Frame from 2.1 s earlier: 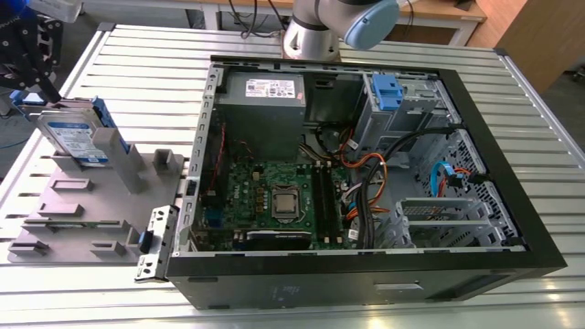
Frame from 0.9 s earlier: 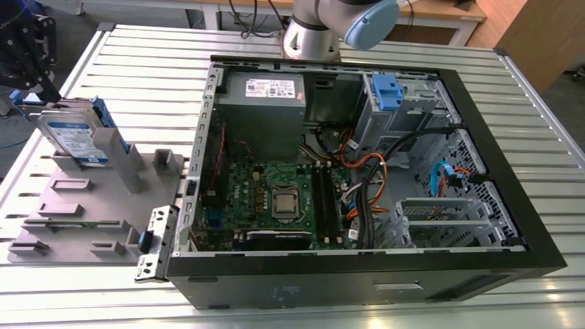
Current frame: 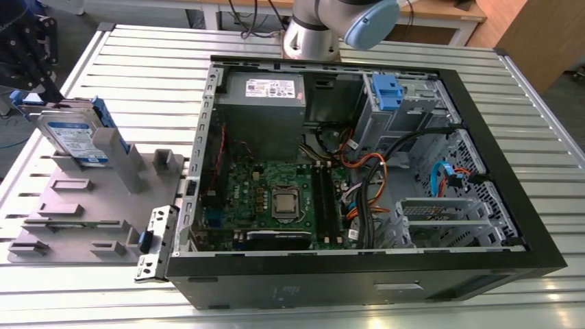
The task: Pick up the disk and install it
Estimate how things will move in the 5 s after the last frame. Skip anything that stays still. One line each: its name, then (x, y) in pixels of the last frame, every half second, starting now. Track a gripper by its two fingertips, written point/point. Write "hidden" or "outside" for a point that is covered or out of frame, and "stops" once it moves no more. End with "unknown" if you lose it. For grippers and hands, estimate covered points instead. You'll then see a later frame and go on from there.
black robot gripper: (56, 101)/(58, 99) (56, 101)/(58, 99) (56, 101)/(58, 99) (56, 101)/(58, 99) (55, 102)/(59, 98) (53, 103)/(60, 97) (51, 104)/(61, 96) (48, 107)/(62, 93) (44, 111)/(65, 88) stops

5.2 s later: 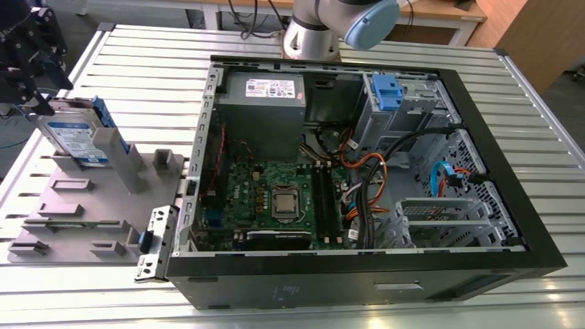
black robot gripper: (47, 114)/(67, 90) (51, 118)/(69, 93) (54, 122)/(70, 97) (57, 125)/(72, 101) (58, 125)/(72, 102) (59, 125)/(72, 103) (59, 125)/(71, 104) stops

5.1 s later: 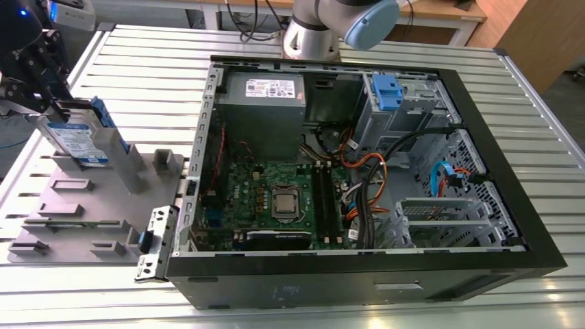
black robot gripper: (61, 122)/(69, 108) (61, 122)/(69, 108) (61, 122)/(69, 108) (61, 122)/(69, 107) (61, 121)/(69, 107) (60, 121)/(69, 106) (56, 115)/(64, 100) (53, 111)/(62, 97) stops

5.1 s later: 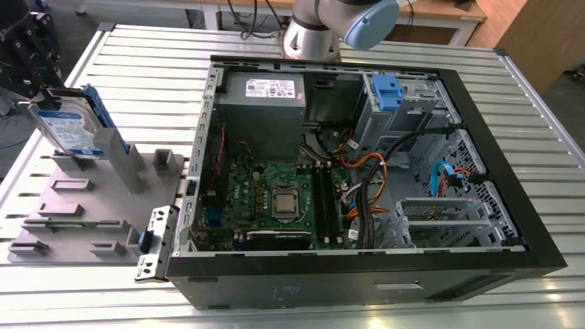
hard disk in blue caddy: (75, 124) (73, 121) (70, 118) (68, 114) (65, 110) (62, 105) (60, 102) (58, 101) stops
black robot gripper: (53, 111)/(61, 96) (50, 107)/(58, 92) (47, 103)/(56, 88) (44, 99)/(53, 85) (40, 94)/(49, 79) (36, 88)/(45, 73) (33, 84)/(42, 70) (32, 82)/(41, 68) (32, 82)/(41, 68) (30, 79)/(39, 65) (28, 77)/(37, 63)

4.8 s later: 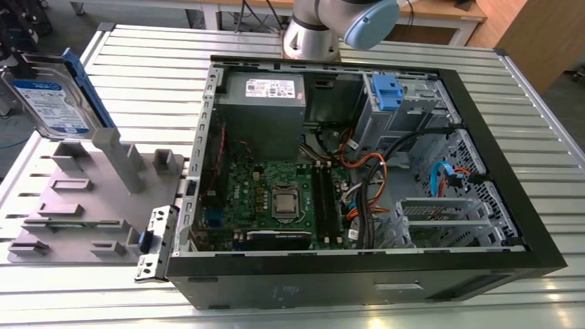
hard disk in blue caddy: (57, 97) (56, 96) (55, 95) (55, 94) (54, 93) (53, 92) (53, 91) (53, 90) (52, 90) (50, 86) (47, 82)
black robot gripper: (28, 78)/(37, 63) (28, 77)/(37, 62) (27, 76)/(36, 61) (26, 75)/(35, 60) (25, 74)/(35, 59) (25, 73)/(34, 58) (24, 72)/(33, 57) (24, 71)/(33, 56) (23, 69)/(32, 55) (20, 66)/(29, 51) (16, 62)/(26, 47)

